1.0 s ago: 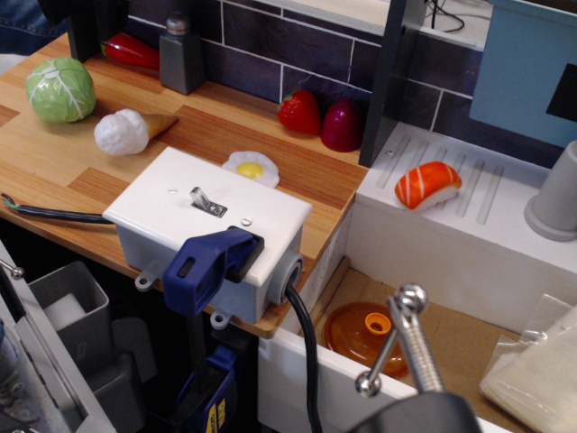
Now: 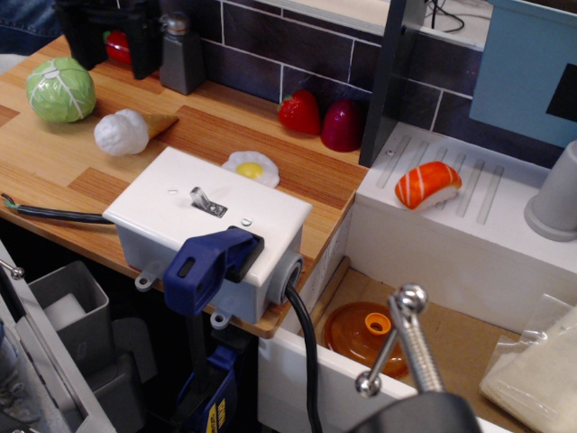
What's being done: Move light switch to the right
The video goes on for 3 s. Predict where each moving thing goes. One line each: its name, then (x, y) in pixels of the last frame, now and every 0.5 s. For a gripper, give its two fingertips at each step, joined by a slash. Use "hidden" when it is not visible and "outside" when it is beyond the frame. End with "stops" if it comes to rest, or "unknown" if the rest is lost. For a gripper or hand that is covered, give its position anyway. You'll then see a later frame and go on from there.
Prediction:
metallic light switch toggle: (200, 198) (200, 198) (200, 198) (200, 198) (200, 198) (203, 199) (215, 204)
black robot gripper: (87, 69)/(142, 78) (123, 96)/(182, 107) (117, 154)/(179, 174) (144, 180)/(206, 200) (170, 207)/(234, 227) (185, 212)/(252, 231) (198, 219)/(267, 238)

